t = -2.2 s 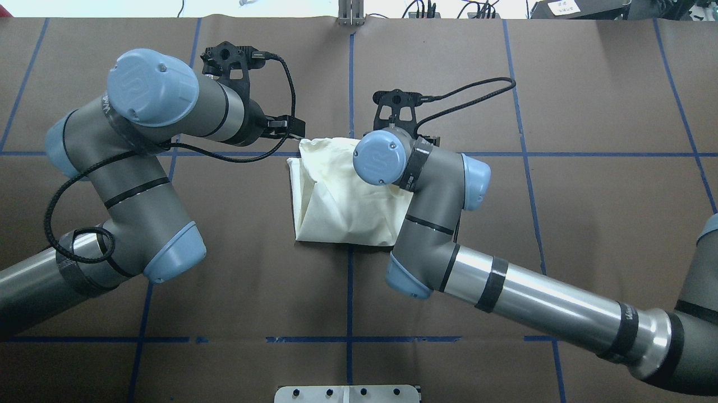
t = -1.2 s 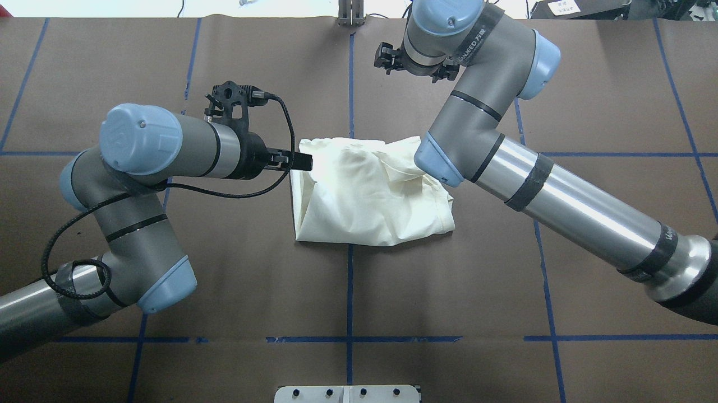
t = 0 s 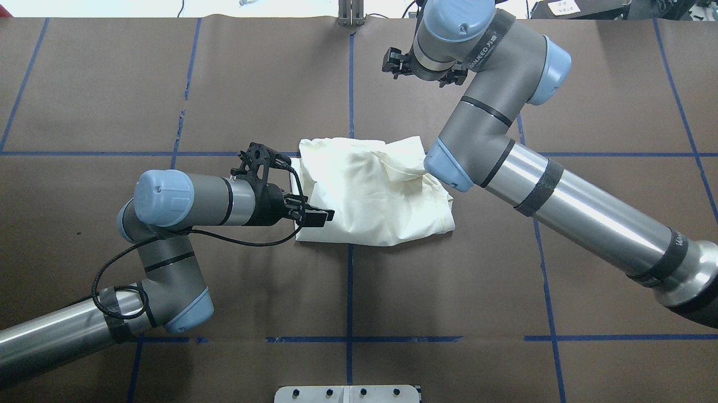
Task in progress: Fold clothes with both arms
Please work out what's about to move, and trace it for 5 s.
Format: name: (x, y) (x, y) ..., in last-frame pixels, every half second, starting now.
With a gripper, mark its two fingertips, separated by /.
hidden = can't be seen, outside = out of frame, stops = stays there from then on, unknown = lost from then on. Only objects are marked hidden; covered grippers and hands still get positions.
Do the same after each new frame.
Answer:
cream white folded garment: (369, 193) (369, 193) (369, 193) (369, 194) (367, 194) (361, 198) (352, 204) (347, 208) stops
robot's left gripper: (307, 201)/(333, 216) (315, 213)/(335, 225) (315, 223)/(323, 229) (308, 232)/(311, 235) (305, 236)/(305, 236) (295, 240)/(296, 240) (287, 244)/(287, 245) (281, 250)/(281, 251) (272, 239)/(286, 256) (293, 224)/(324, 235) (296, 237)/(329, 246)

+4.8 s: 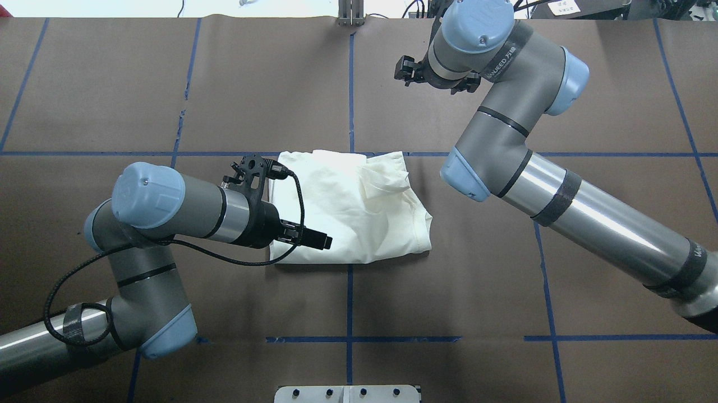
robot's left gripper: (296, 232)/(330, 242) (292, 241)/(325, 251) (280, 247)/(313, 256) (286, 254)/(319, 265) (261, 200)/(294, 209) (236, 174)/(267, 185) stops
robot's right gripper: (409, 83)/(450, 90) (409, 83)/(451, 90) (411, 84)/(452, 91) (409, 83)/(451, 91) (396, 93)/(434, 105) (384, 134)/(406, 142) (376, 165)/(398, 175) (386, 173)/(410, 182) (385, 177)/(410, 186) (389, 175)/(395, 177) (400, 155)/(400, 155)

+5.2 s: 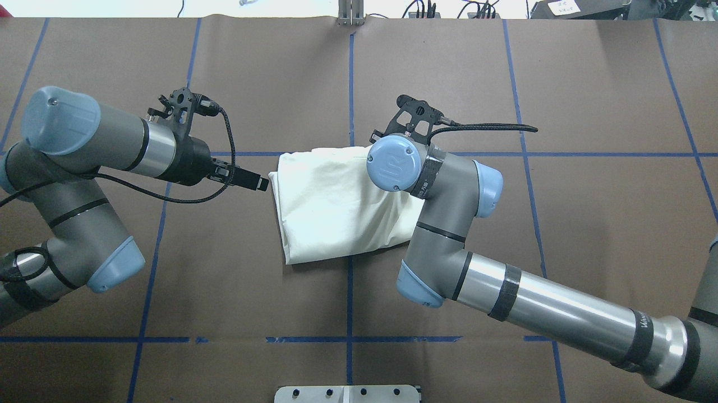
robot's left gripper: (235, 175)/(266, 185) (234, 176)/(265, 186) (233, 177)/(264, 187) (234, 176)/(265, 186) (234, 176)/(266, 186) (234, 176)/(265, 186) (235, 176)/(266, 186) (234, 176)/(266, 186) (233, 176)/(265, 187) (233, 176)/(265, 187) (223, 164)/(256, 173)
robot's right gripper: (402, 146)/(402, 146) (395, 127)/(412, 133) (379, 135)/(420, 140) (378, 171)/(418, 170) (382, 174)/(421, 173) (374, 169)/(413, 167) (375, 144)/(415, 141) (380, 153)/(419, 150) (377, 170)/(415, 167) (383, 151)/(422, 148) (430, 106)/(471, 103)

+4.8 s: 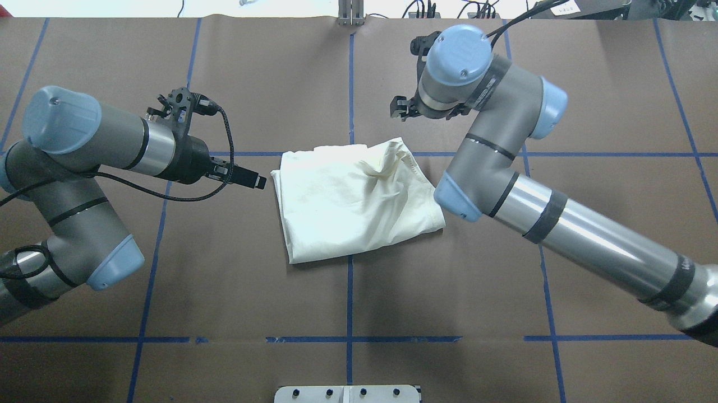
robot's left gripper: (232, 173)/(263, 183) (192, 134)/(227, 144) (111, 77)/(148, 97) (15, 34)/(55, 64) outside outside outside outside outside outside outside
robot's right gripper: (405, 119)/(445, 117) (492, 94)/(537, 85) (605, 103)/(650, 89) (696, 132)/outside outside outside outside outside outside stops

